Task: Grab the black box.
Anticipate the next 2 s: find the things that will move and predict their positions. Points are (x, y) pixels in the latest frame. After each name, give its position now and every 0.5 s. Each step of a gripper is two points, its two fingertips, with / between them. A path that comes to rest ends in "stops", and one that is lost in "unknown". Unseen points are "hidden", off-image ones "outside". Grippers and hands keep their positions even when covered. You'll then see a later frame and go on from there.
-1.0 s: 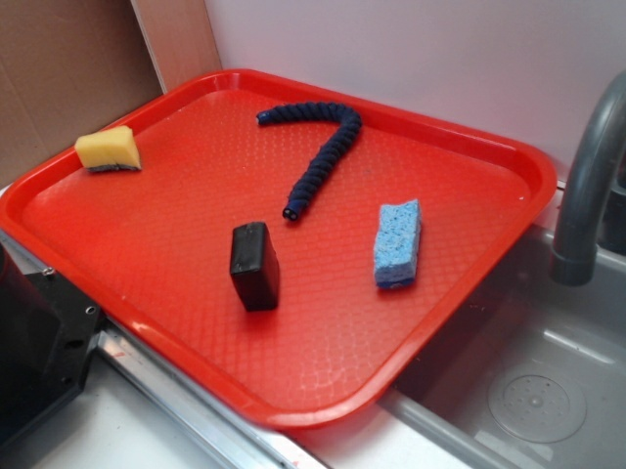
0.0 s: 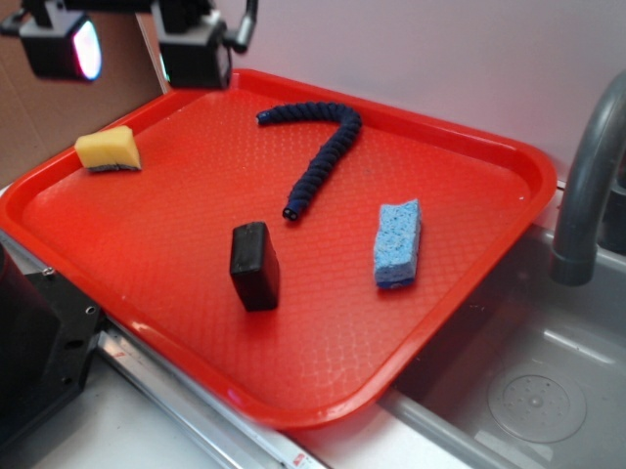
robot's right gripper: (107, 55)/(207, 58) (166, 176)/(257, 183) (182, 179)/(269, 181) (209, 206)/(294, 213) (238, 267)/(322, 273)

